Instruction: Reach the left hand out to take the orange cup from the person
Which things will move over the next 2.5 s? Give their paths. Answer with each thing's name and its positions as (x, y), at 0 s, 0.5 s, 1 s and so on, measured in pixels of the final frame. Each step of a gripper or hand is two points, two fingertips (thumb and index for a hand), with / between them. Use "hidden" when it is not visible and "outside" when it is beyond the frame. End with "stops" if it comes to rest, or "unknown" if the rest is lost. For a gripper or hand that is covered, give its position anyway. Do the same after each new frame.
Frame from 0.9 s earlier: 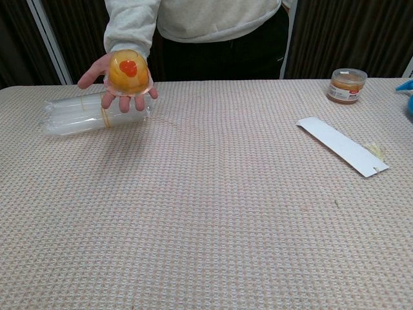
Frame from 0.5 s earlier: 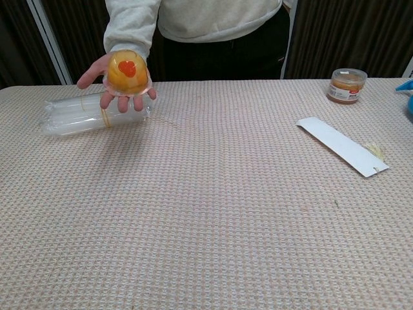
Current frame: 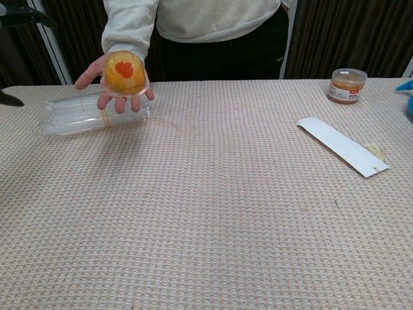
orange jelly cup: (125, 74) (121, 73) (123, 67) (132, 44) (107, 32) (31, 93)
robot gripper: (23, 105)/(57, 26) (86, 91)/(111, 43) (124, 82)/(141, 48) (134, 60)/(147, 29) (109, 49)/(123, 17) (26, 114)/(53, 74)
person's hand: (77, 88)/(101, 108) (74, 88)/(97, 108) (72, 86)/(96, 103) (69, 82)/(92, 94) (71, 83)/(95, 95) (71, 84)/(95, 96)

